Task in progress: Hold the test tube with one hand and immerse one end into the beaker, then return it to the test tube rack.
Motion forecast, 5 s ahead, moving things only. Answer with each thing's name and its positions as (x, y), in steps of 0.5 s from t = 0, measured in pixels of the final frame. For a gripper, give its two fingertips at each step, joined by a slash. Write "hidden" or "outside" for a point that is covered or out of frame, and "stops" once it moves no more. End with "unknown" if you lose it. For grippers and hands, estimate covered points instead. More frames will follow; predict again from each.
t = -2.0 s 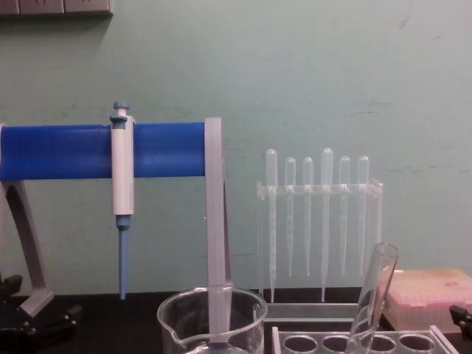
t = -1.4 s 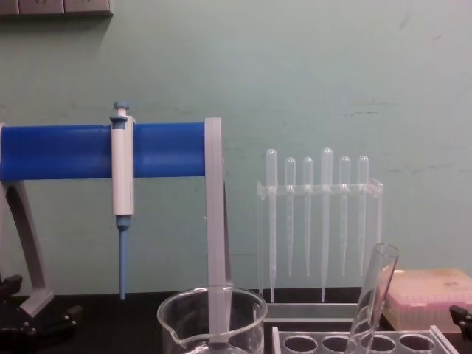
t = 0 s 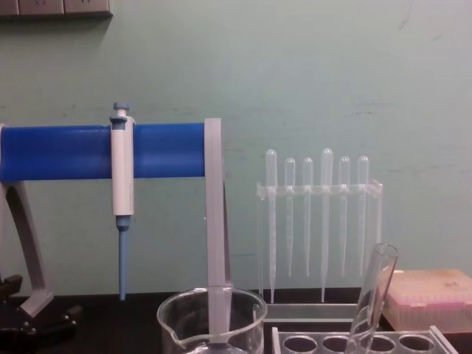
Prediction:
glass test tube: (364, 331) (364, 331) (364, 331) (364, 331) (364, 331) (364, 331) (366, 330) (370, 317) (372, 291) (369, 247) (366, 210)
robot's right gripper: outside outside outside/(420, 301) (370, 327)/(382, 276) (351, 320)/(368, 276) (345, 315)/(363, 276) (350, 304)/(359, 283) (357, 290)/(362, 279) (359, 258)/(363, 247) (358, 207)/(361, 198) (350, 164)/(353, 156)

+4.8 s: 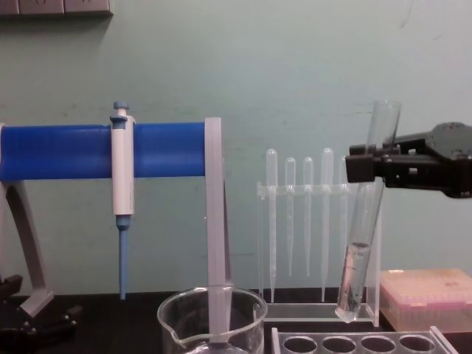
glass test tube: (367, 212) (365, 207) (364, 203) (364, 202) (364, 202) (364, 202) (364, 202) (362, 199) (320, 167) (272, 158) (251, 211)
robot's right gripper: (354, 173)/(356, 164) (350, 162)/(352, 154) (350, 162)/(352, 154) (349, 161)/(352, 153) (350, 161)/(352, 153) (350, 161)/(352, 153) (350, 161)/(352, 153) (350, 161)/(352, 153) (319, 122)/(322, 115) (237, 93)/(243, 87) (211, 162)/(218, 153)

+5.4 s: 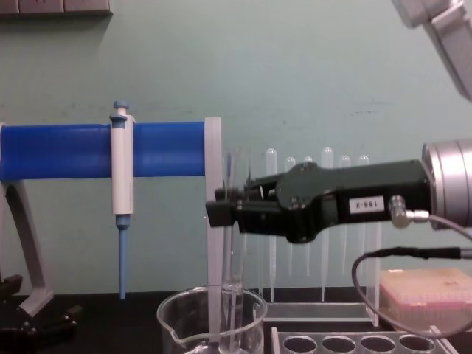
glass test tube: (234, 253) (230, 282) (227, 304) (229, 317) (232, 323) stops
robot's right gripper: (215, 212)/(222, 201) (209, 250)/(216, 237) (206, 273)/(213, 261) (208, 286)/(215, 273) (211, 293)/(218, 280) stops

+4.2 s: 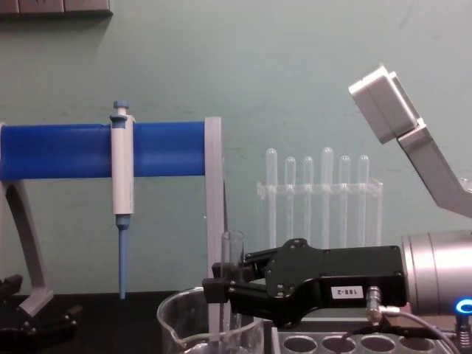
glass test tube: (232, 321) (232, 321) (232, 321) (232, 321) (232, 321) (232, 321) (232, 321) (232, 321) (232, 283) (248, 211) (306, 168)
robot's right gripper: (211, 290)/(218, 278) (211, 290)/(218, 278) (211, 290)/(218, 278) (211, 290)/(218, 278) (211, 290)/(218, 278) (211, 290)/(218, 278) (211, 290)/(218, 278) (211, 290)/(218, 278) (214, 253)/(221, 241) (231, 170)/(238, 161) (289, 120)/(295, 113)

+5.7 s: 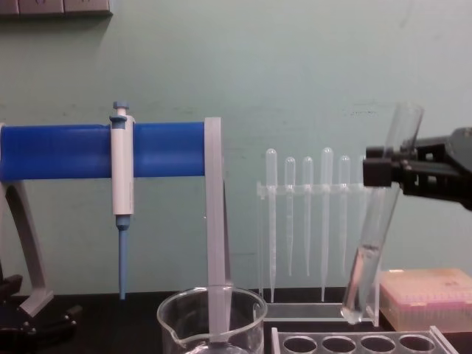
glass test tube: (381, 213) (375, 240) (370, 267) (366, 293) (365, 319) (367, 322) (362, 330) stops
robot's right gripper: (370, 176)/(372, 166) (375, 215)/(377, 203) (359, 237)/(362, 224) (355, 265)/(357, 251) (354, 293)/(356, 278) (355, 297)/(357, 282) (351, 303)/(356, 274) (350, 291)/(361, 239) (384, 191)/(409, 157) (458, 224)/outside (470, 251)/outside

